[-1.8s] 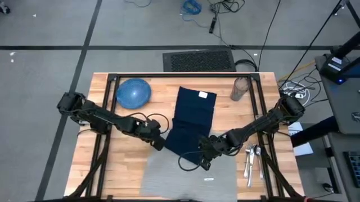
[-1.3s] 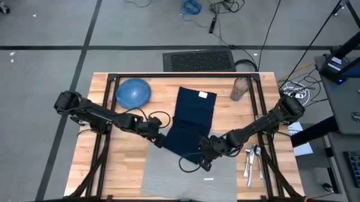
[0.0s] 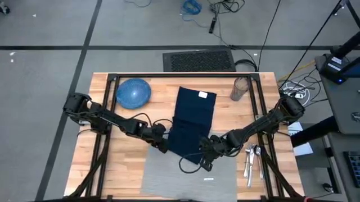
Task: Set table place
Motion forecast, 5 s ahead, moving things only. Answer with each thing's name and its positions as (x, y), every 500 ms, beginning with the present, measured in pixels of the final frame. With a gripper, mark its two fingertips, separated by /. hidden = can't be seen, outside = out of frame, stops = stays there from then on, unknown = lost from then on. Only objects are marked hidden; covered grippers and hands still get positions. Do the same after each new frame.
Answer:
navy cloth napkin: (191, 125) (191, 126) (188, 131) (187, 133) (186, 134) (182, 138) stops
left gripper: (170, 142)/(167, 148) (168, 151)/(167, 153) (168, 156)/(166, 158) (166, 160)/(165, 162) (163, 160)/(162, 162) (156, 165)/(155, 167) (155, 166)/(154, 168) (156, 164)/(152, 171) (151, 164)/(147, 172) (165, 123)/(161, 133) (163, 127)/(157, 133)
right gripper: (200, 146)/(201, 149) (204, 141)/(205, 149) (207, 137)/(208, 146) (208, 136)/(209, 146) (208, 136)/(209, 146) (208, 136)/(209, 146) (208, 136)/(209, 146) (209, 136)/(210, 145) (215, 133)/(217, 143) (208, 125)/(207, 137) (204, 120)/(204, 130)

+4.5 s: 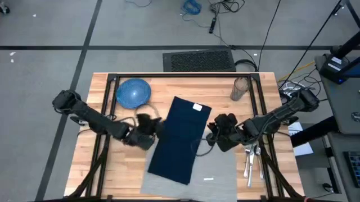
left gripper: (165, 123)/(161, 133) (163, 127)/(157, 133) (160, 119)/(154, 125) (162, 105)/(157, 111) (167, 104)/(162, 110) (171, 104)/(167, 110) (173, 105)/(169, 111) (173, 107)/(169, 112) (172, 107)/(170, 111) stops
right gripper: (208, 125)/(207, 137) (204, 120)/(204, 130) (202, 117)/(203, 126) stops

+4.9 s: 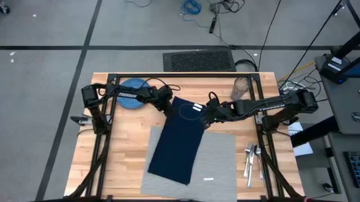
navy cloth napkin: (180, 140) (175, 132) stops
left gripper: (172, 108)/(170, 110) (166, 102)/(165, 104) (166, 101)/(164, 104) (165, 102)/(162, 105) (163, 103)/(158, 109) (161, 111)/(156, 117) (161, 112)/(155, 118) (161, 112)/(155, 118) (162, 106)/(157, 112) (164, 99)/(159, 106) (162, 106)/(156, 112)
right gripper: (201, 116)/(202, 125) (201, 116)/(202, 125) (201, 116)/(202, 125) (202, 116)/(202, 125) (202, 116)/(203, 125) (202, 116)/(203, 125) (206, 126)/(207, 134) (205, 130)/(206, 138) (203, 126)/(204, 134) (201, 121)/(202, 128) (201, 121)/(202, 128)

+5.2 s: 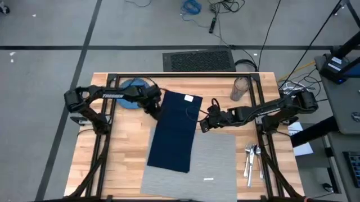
left gripper: (161, 108)/(155, 114) (162, 111)/(156, 117) (162, 113)/(157, 119) (162, 114)/(156, 120) (162, 116)/(158, 121) (163, 118)/(159, 122) (163, 120)/(161, 122) (163, 117)/(161, 120) (163, 115)/(161, 117) stops
right gripper: (201, 121)/(202, 128) (201, 121)/(202, 129) (201, 121)/(202, 129) (201, 121)/(202, 129) (200, 122)/(202, 130) (200, 123)/(201, 131) (200, 124)/(201, 132) (199, 125)/(200, 132) (197, 126)/(199, 132) (197, 130)/(199, 135) (189, 127)/(191, 134)

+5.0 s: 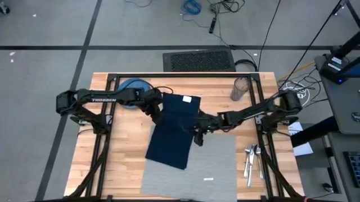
left gripper: (163, 114)/(161, 117) (163, 114)/(161, 117) (163, 113)/(159, 117) (163, 113)/(160, 120) (167, 115)/(164, 123) (171, 117)/(167, 125) (166, 115)/(165, 122) (165, 115)/(164, 121) (168, 115)/(166, 121) stops
right gripper: (189, 127)/(191, 134) (182, 125)/(183, 131) (181, 123)/(183, 127) (184, 123)/(185, 126) (184, 124)/(186, 127) stops

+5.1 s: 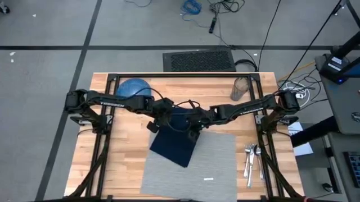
navy cloth napkin: (176, 135) (176, 135) (176, 135) (176, 134) (176, 134) (178, 133) (179, 132) (180, 132) (183, 135) (199, 154) (197, 156)
left gripper: (169, 116)/(166, 122) (168, 116)/(166, 121) (167, 114)/(165, 121) (166, 114)/(165, 121) (166, 114)/(165, 121) (163, 110)/(162, 117) (159, 105)/(159, 113) (158, 103)/(158, 111) (159, 104)/(159, 112) (165, 106)/(165, 113) (187, 113)/(185, 121)
right gripper: (187, 124)/(188, 127) (187, 124)/(188, 127) (187, 124)/(188, 127) (188, 125)/(189, 128) (184, 123)/(186, 126) (186, 123)/(188, 126) (188, 123)/(190, 125) (188, 122)/(189, 124) (191, 125)/(192, 127) (201, 138)/(203, 139) (200, 141)/(201, 143)

